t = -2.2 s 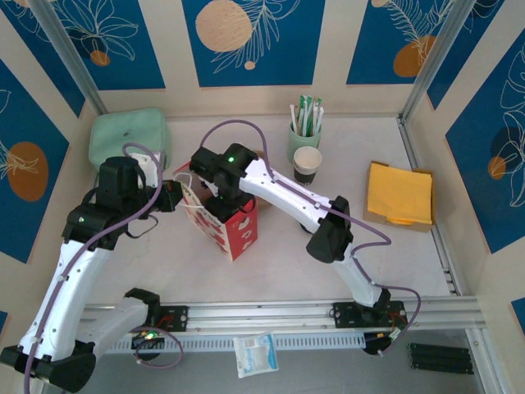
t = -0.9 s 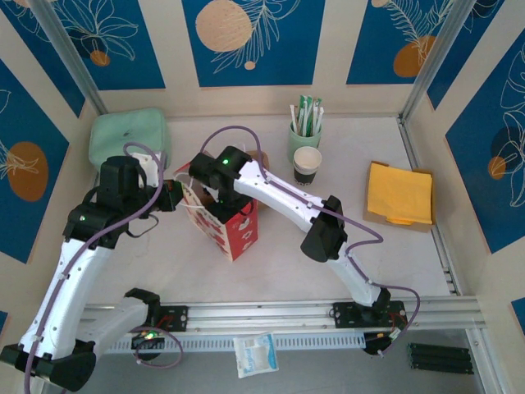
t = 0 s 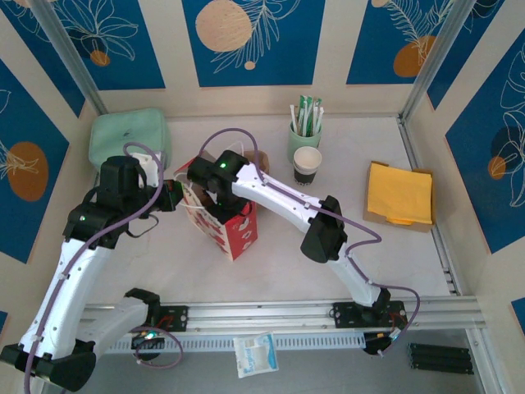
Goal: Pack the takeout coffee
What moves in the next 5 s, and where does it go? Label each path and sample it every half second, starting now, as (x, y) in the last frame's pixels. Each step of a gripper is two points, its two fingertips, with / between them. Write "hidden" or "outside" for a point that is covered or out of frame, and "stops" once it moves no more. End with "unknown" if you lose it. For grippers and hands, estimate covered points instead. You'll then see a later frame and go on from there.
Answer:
robot's right gripper: (226, 227)/(242, 216) (226, 226)/(242, 214) (226, 226)/(242, 214) (226, 225)/(242, 214) (226, 223)/(242, 213) (226, 223)/(242, 213) (225, 221)/(241, 211) (225, 221)/(241, 210) (226, 222)/(242, 211) (226, 222)/(242, 212) (222, 214)/(238, 203)

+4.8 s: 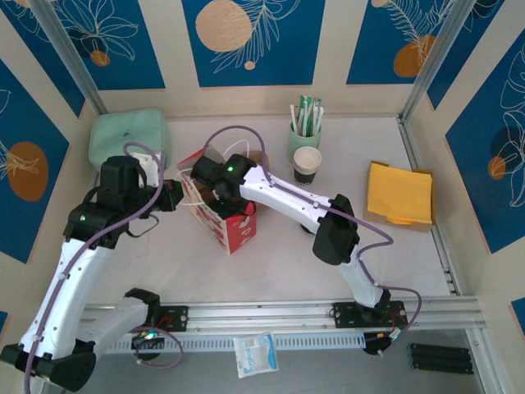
brown coffee cup with black lid: hidden hidden (219, 197) (226, 181) (257, 172) (294, 199) (296, 238) (294, 240) (293, 240) (293, 240) (293, 235)
robot's right gripper: (225, 219)/(241, 209) (218, 207)/(235, 195) (215, 196)/(233, 185) (222, 183)/(242, 172) (254, 173)/(275, 162) (309, 203)/(331, 200) (291, 231)/(310, 228) stops

